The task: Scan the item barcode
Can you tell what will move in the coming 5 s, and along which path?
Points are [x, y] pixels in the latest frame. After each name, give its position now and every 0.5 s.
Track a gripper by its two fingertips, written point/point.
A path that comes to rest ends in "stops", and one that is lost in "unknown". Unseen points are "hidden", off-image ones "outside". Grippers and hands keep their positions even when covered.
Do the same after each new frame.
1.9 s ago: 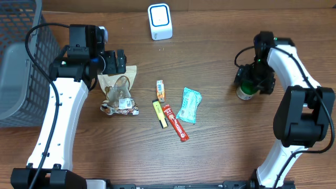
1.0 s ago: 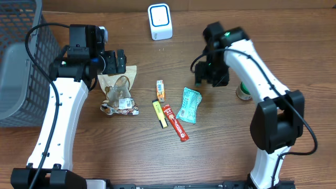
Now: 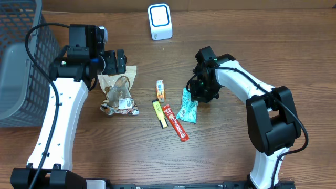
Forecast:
teal snack packet: [188, 106] [194, 99] [195, 97] [192, 99] [189, 100] [186, 97] [182, 93] [178, 89] [177, 88] [182, 89] [187, 80]
robot's left gripper: [94, 62]/[122, 60] [94, 62]/[122, 60] [94, 62]/[122, 59] [112, 68]/[137, 66] [122, 76]/[143, 74] [136, 84]/[155, 83] [164, 91]/[178, 94] [170, 92]/[174, 93] [166, 81]/[172, 82] [132, 71]/[146, 70] [92, 71]/[119, 69]
robot's right gripper: [193, 101]/[197, 101] [201, 94]/[202, 94] [203, 90]/[204, 91] [202, 93]/[203, 93] [196, 94]/[197, 95] [195, 93]/[195, 93] [187, 86]/[187, 86] [184, 83]/[185, 83] [184, 83]/[185, 83] [187, 84]/[188, 84] [194, 85]/[195, 85]

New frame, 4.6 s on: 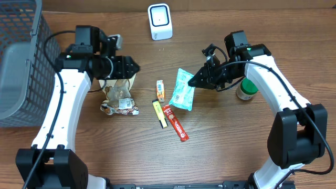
teal snack packet: [183, 90] [188, 77] [192, 64] [192, 16] hidden hidden hidden hidden hidden hidden [209, 71]
robot's left gripper: [121, 71]/[136, 69] [91, 71]/[118, 69] stops
robot's right gripper: [190, 84]/[191, 85] [194, 85]/[195, 85] [197, 73]/[197, 74] outside outside outside [167, 1]/[167, 0] [163, 9]/[163, 9] [154, 22]/[155, 22] [165, 13]/[165, 13] [205, 54]/[205, 53]

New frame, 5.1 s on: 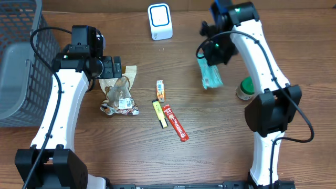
teal snack packet: [209, 71] [217, 76] [224, 81] [231, 86] stops
robot's right gripper: [210, 64]/[211, 63] [223, 82]/[223, 82] [234, 80]/[235, 80] [226, 77]/[240, 73] [226, 73]/[237, 72] [229, 72]/[237, 72] [225, 77]/[235, 78] [212, 71]/[225, 73] [163, 83]/[179, 81] [152, 90]/[168, 87] [154, 93]/[169, 91]

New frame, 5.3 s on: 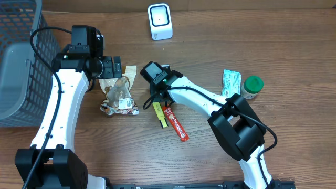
small orange tissue pack: hidden hidden [169, 89] hidden hidden hidden [185, 99] stops
robot's right gripper: [162, 95]/[164, 95] [163, 90]/[178, 88] [167, 86]/[168, 86] [188, 80]/[189, 80] [195, 90]/[199, 88] [186, 94]/[197, 90] [171, 96]/[183, 93] [187, 93]/[197, 92] [186, 96]/[195, 95] [186, 98]/[194, 97] [190, 101]/[190, 100]

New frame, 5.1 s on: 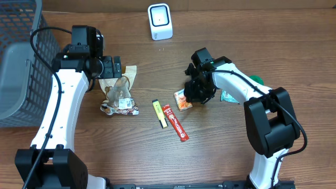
small orange tissue pack: [183, 100] [172, 97] [168, 98] [166, 97] [165, 91] [165, 91] [169, 69] [172, 46] [176, 24] hidden hidden
robot's right gripper: [189, 101]/[189, 101] [178, 99]/[178, 99] [174, 100]/[174, 100] [173, 99]/[173, 99] [172, 94]/[171, 94] [171, 94]/[171, 94] [171, 93]/[171, 93] [180, 94]/[180, 94] [181, 27]/[181, 27] outside [161, 11]/[161, 11]

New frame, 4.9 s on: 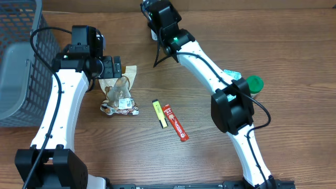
small orange tissue pack: hidden hidden hidden [222, 112] [222, 122] [222, 129] stops
robot's right gripper: [162, 10]/[162, 10] [167, 10]/[168, 10] [189, 21]/[189, 21] [227, 69]/[228, 69] [215, 88]/[223, 89] [184, 114]/[193, 113] [157, 137]/[181, 129] [143, 128]/[165, 119] [132, 117]/[153, 109] stops

